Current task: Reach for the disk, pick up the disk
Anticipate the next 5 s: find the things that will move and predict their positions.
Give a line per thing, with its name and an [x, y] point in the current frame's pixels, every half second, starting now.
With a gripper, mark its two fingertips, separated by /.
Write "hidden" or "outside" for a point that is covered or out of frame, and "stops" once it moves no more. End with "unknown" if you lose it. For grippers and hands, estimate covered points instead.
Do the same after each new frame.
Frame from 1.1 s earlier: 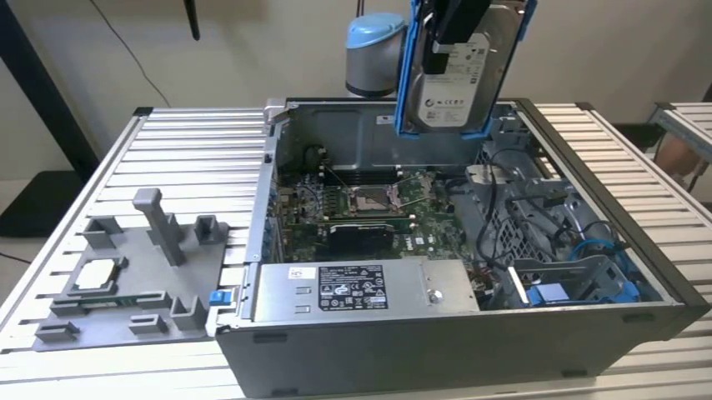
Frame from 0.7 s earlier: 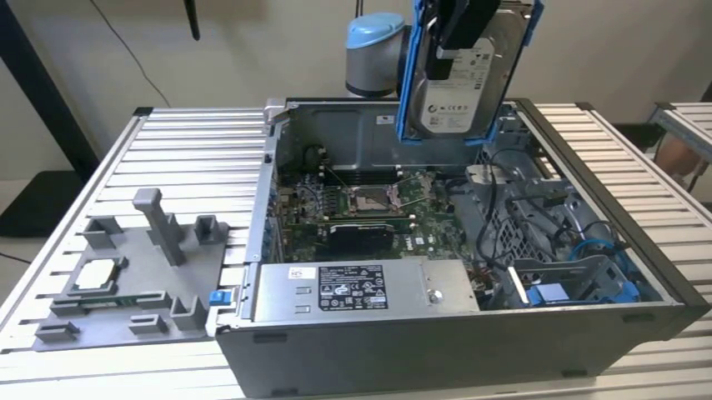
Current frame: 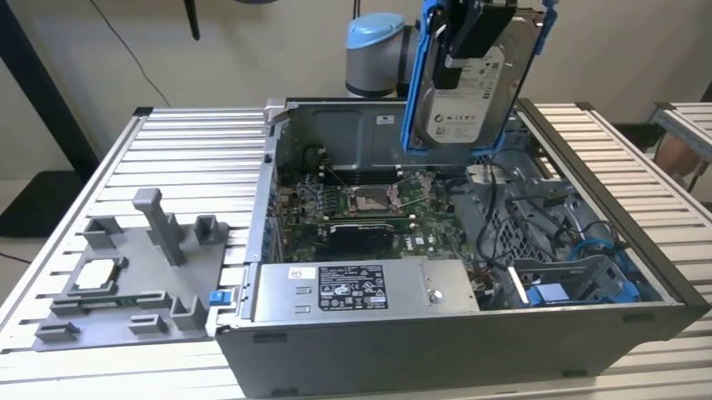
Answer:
hard disk in blue caddy: [474, 80] [484, 86] [493, 92] [503, 96] [513, 100] [523, 102] [534, 104] [544, 106] [555, 108] [564, 110] [572, 112]
gripper: [438, 85]/[438, 85] [446, 90]/[446, 90] [454, 94]/[454, 94] [463, 98]/[463, 98] [474, 102]/[474, 102] [486, 105]/[486, 105] [496, 106]/[496, 106] [506, 108]/[506, 108] [516, 109]/[516, 109] [524, 110]/[524, 110] [532, 111]/[532, 111]

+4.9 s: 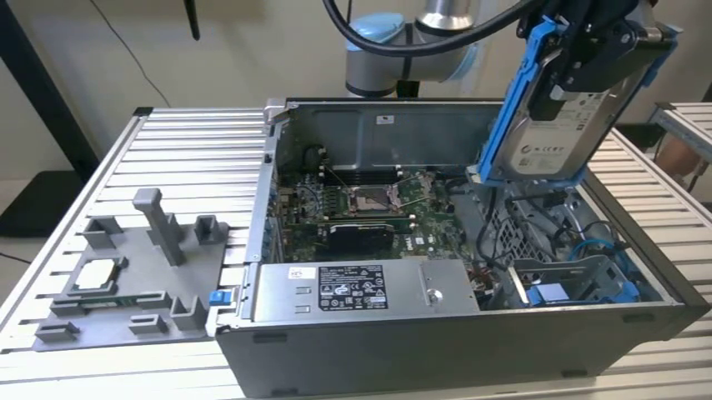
hard disk in blue caddy: [571, 111] [576, 113] [583, 115] [591, 122] [600, 131] [612, 145] [619, 159] [623, 172] [626, 186] [623, 195] [624, 203]
gripper: [531, 111]/[531, 111] [538, 113]/[538, 113] [543, 115]/[543, 115] [550, 117]/[550, 117] [560, 127]/[560, 127] [574, 141]/[574, 141] [588, 156]/[588, 156] [596, 168]/[596, 168] [597, 180]/[597, 180] [594, 190]/[594, 190] [597, 198]/[597, 198]

